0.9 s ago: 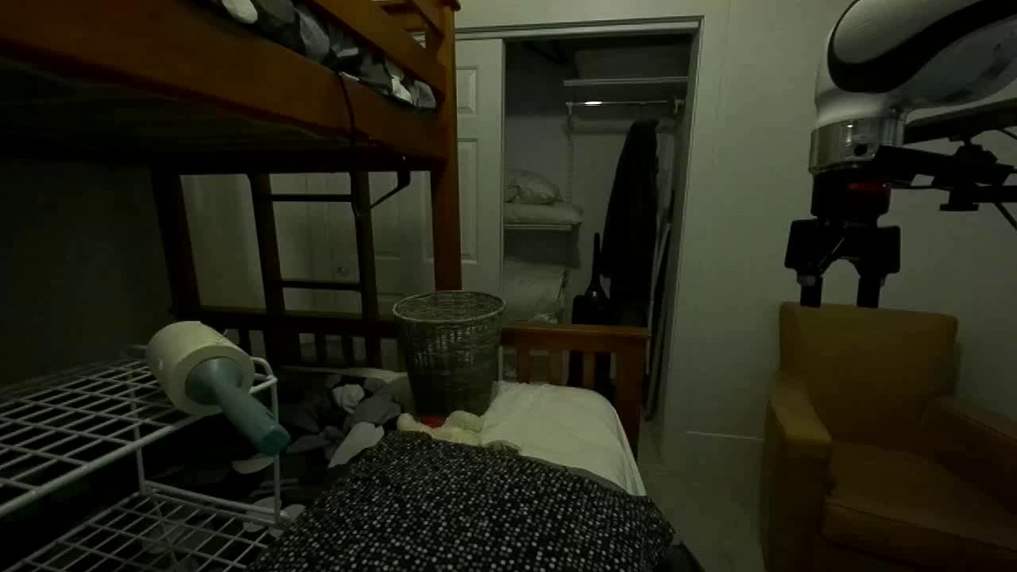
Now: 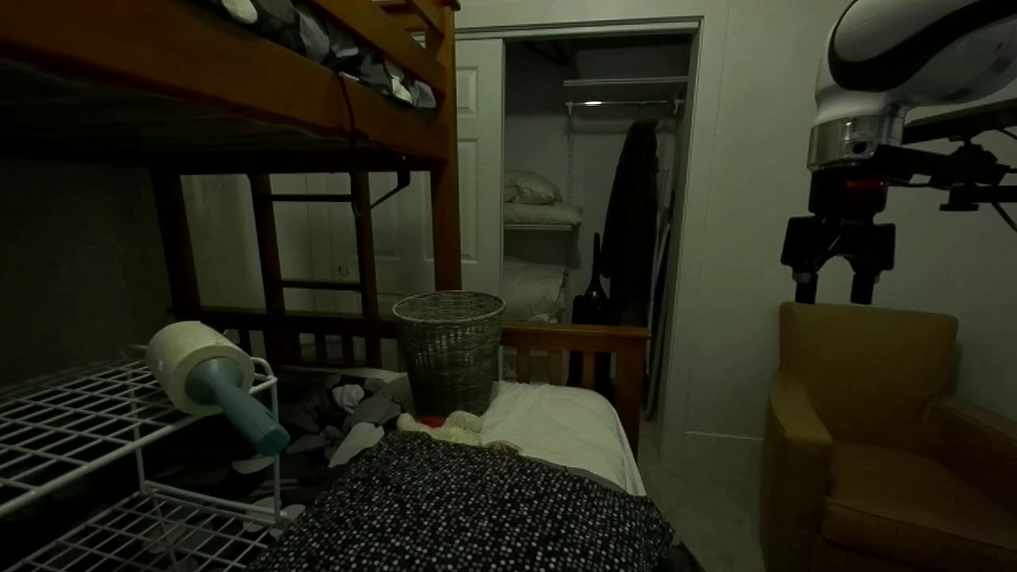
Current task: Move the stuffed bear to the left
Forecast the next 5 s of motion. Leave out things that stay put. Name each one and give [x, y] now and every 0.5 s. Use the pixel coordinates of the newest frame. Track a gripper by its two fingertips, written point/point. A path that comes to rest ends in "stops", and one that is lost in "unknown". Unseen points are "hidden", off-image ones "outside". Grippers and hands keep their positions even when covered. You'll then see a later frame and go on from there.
gripper: [858, 303]/[807, 304] [733, 281]/[701, 289] [633, 298]/[616, 314] [634, 294]/[617, 309] [602, 290]/[593, 307] [527, 316]/[528, 332] [522, 314]/[524, 330] [501, 334]/[492, 352] [467, 375]/[452, 402] [449, 357]/[431, 384] [449, 400]/[434, 431]

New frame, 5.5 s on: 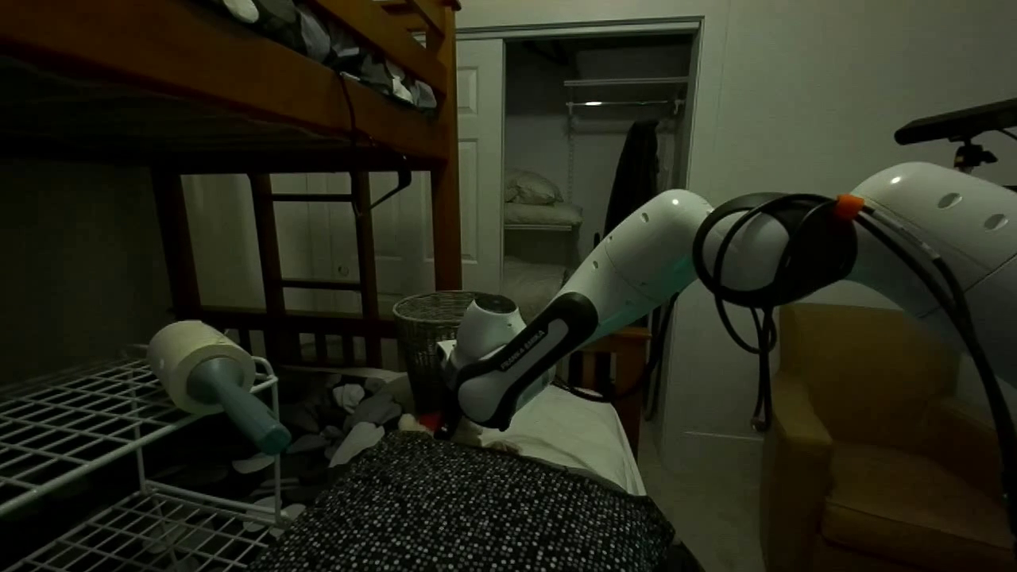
white stuffed bear: [450, 432] [447, 432] [449, 421] [469, 379] [493, 324] [520, 286] [499, 268] [453, 256] [238, 182] [152, 235] [180, 384]
gripper: [450, 426]/[436, 456] [440, 437]/[434, 449] [439, 437]/[437, 441] [473, 375]/[472, 379] [471, 321]/[470, 324] [525, 279]/[523, 283] [491, 257]/[491, 263] [467, 256]/[467, 261] [253, 192]/[252, 200] [30, 135]/[31, 145] outside

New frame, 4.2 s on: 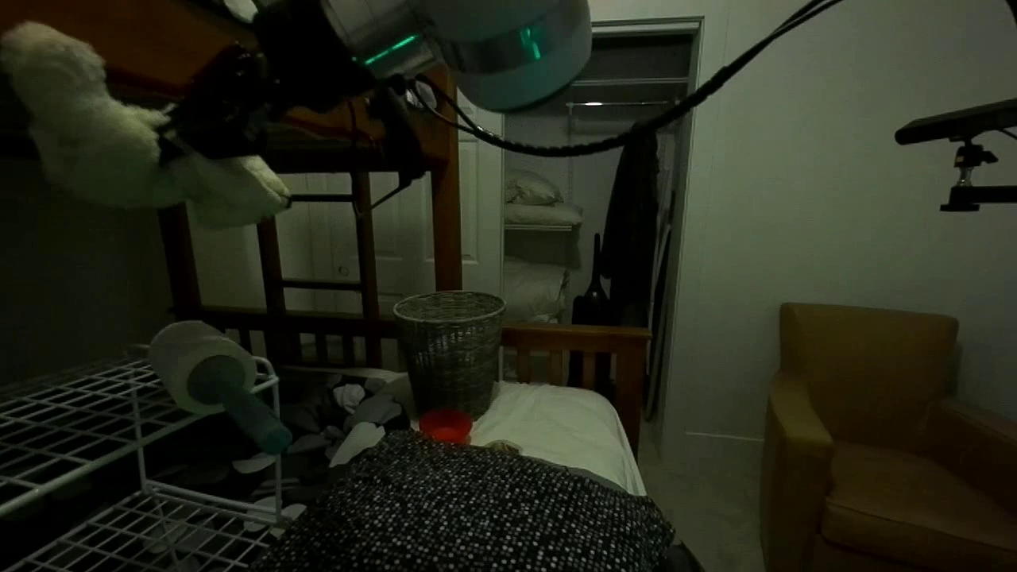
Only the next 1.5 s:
white stuffed bear: [135, 146] [163, 295] [192, 444] [214, 562]
gripper: [154, 144]/[152, 152] outside outside outside

